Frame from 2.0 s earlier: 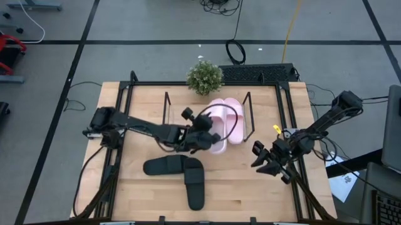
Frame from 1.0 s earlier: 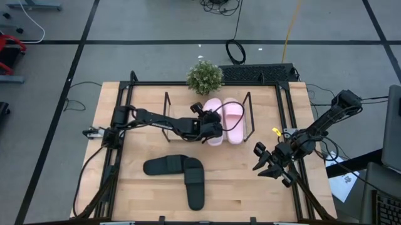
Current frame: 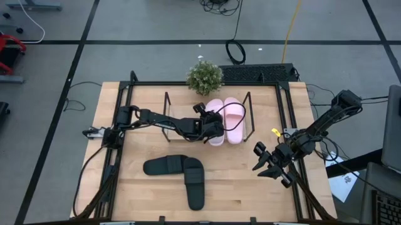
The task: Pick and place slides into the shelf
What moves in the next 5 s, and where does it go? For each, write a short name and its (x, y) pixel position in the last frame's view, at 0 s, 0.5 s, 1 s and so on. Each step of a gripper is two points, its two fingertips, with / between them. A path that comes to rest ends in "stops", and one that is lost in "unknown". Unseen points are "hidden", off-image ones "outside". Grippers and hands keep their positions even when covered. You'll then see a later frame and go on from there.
robot's left gripper: (213, 111)/(213, 111) (214, 111)/(214, 111) (215, 113)/(215, 113) (217, 111)/(217, 111) (217, 109)/(217, 109) (219, 111)/(219, 111) (218, 113)/(218, 113) (220, 113)/(220, 113) (219, 114)/(219, 114) (220, 115)/(221, 116) (219, 113)/(221, 117)

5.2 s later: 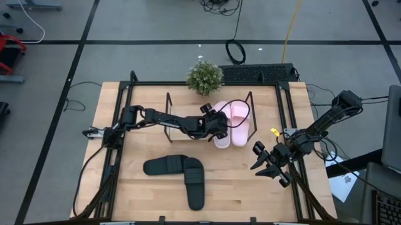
robot's left gripper: (218, 112)/(221, 117) (219, 111)/(222, 117) (219, 110)/(222, 116) (216, 109)/(219, 116) (199, 137)/(201, 144) (191, 166)/(193, 173) (177, 166)/(178, 173) (155, 170)/(158, 176) stops
robot's right gripper: (255, 174)/(251, 169) (255, 174)/(251, 169) (255, 174)/(251, 169) (255, 174)/(251, 169) (260, 184)/(255, 179) (266, 201)/(261, 196) outside/(228, 223) (206, 215)/(204, 210) (203, 195)/(202, 190) (200, 190)/(199, 185) (199, 184)/(198, 179)

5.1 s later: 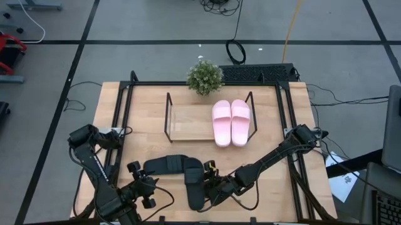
black slide sandal: (194, 183) (195, 183) (195, 181) (195, 178) (195, 176) (194, 171) (195, 153) (200, 137) (201, 130) (200, 126) (202, 125)
robot's right gripper: (199, 184)/(198, 179) (199, 184)/(198, 179) (198, 178)/(198, 174) (198, 172)/(198, 170) (197, 170)/(197, 170) (196, 170)/(196, 170) (196, 144)/(196, 144) (202, 129)/(202, 129) (200, 124)/(200, 124) (201, 118)/(201, 118) (203, 118)/(203, 118)

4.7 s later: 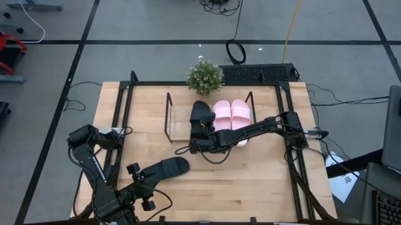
robot's right gripper: (201, 117)/(201, 117) (206, 117)/(206, 117) (206, 117)/(206, 117) (207, 115)/(207, 115) (208, 116)/(208, 116) stops

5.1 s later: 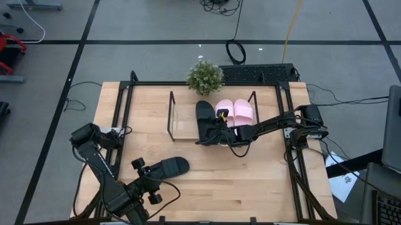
black slide sandal: (165, 169) (165, 169) (165, 169) (165, 169) (165, 169) (165, 169) (165, 169) (165, 169) (168, 167) (178, 166) (187, 164)
robot's left gripper: (160, 167)/(163, 173) (160, 167)/(163, 173) (160, 167)/(163, 173) (162, 170)/(165, 177) (161, 177)/(162, 184) (163, 173)/(163, 180) (165, 170)/(164, 176) (165, 165)/(165, 171) (168, 164)/(167, 167) (172, 168)/(172, 168) (186, 157)/(186, 157)
robot's right gripper: (210, 118)/(210, 117) (208, 119)/(209, 119) (207, 122)/(209, 116) (199, 129)/(201, 121) (200, 142)/(202, 135) (209, 141)/(213, 136) (209, 139)/(213, 134) (209, 139)/(213, 134) (209, 139)/(213, 134) (208, 137)/(213, 131) (214, 128)/(220, 122)

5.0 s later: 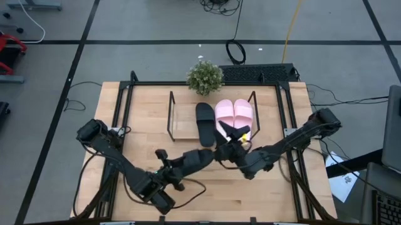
black slide sandal: (187, 164) (192, 136) (186, 112) (186, 112) (186, 111) (189, 108) (199, 107) (203, 102) (213, 96) (209, 79) (200, 73)
robot's left gripper: (186, 157)/(186, 157) (187, 130)/(187, 130) (181, 109)/(181, 109) (178, 107)/(178, 107) (181, 108)/(181, 108) (183, 106)/(183, 106) (196, 99)/(196, 99) (190, 92)/(190, 92) (208, 93)/(208, 93) (203, 75)/(203, 75) (195, 75)/(195, 75)
robot's right gripper: (214, 128)/(220, 122) (236, 113)/(244, 105) (244, 106)/(253, 98) (244, 107)/(252, 99) (244, 107)/(252, 99) (244, 107)/(252, 99) (244, 107)/(252, 99) (244, 107)/(252, 99) (245, 106)/(254, 98) (251, 106)/(260, 98) (255, 108)/(264, 100)

